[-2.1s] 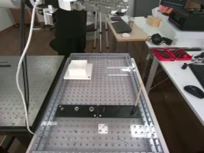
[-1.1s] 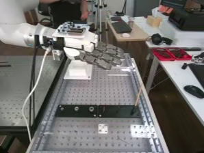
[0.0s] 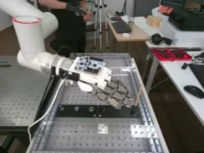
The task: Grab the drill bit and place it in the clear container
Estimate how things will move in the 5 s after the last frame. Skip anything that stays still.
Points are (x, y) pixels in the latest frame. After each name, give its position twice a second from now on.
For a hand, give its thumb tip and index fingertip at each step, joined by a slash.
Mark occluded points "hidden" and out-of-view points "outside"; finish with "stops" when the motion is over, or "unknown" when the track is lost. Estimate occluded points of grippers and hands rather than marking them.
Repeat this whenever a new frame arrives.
five-fingered robot hand: (111, 89)/(128, 92) (115, 97)/(128, 99) (118, 102)/(129, 103) (118, 103)/(128, 104) (118, 104)/(127, 105) (118, 105)/(126, 105) (118, 105)/(125, 105) stops

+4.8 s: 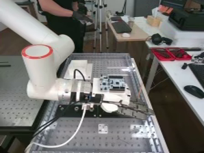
five-fingered robot hand: (118, 105)/(124, 105) (118, 105)/(123, 105) (118, 105)/(123, 105) (118, 105)/(123, 105) (117, 105)/(121, 105) (116, 105)/(121, 105) (116, 106)/(120, 106) (117, 106)/(121, 106) (117, 105)/(121, 104) (118, 99)/(122, 98) (115, 67)/(120, 65)

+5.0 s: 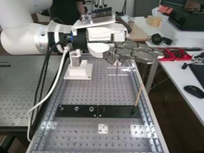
thin dark drill bit: (117, 69) (114, 44) (113, 38) (113, 40) (115, 50) (116, 56) (117, 67) (117, 72) stops
five-fingered robot hand: (115, 65)/(120, 63) (112, 40)/(117, 39) (111, 34)/(115, 33) (112, 37)/(115, 36) (113, 46)/(116, 45) (114, 53)/(117, 53) (115, 57)/(124, 56) (115, 53)/(131, 50) (109, 49)/(131, 43) (104, 46)/(128, 38) (104, 41)/(128, 33)

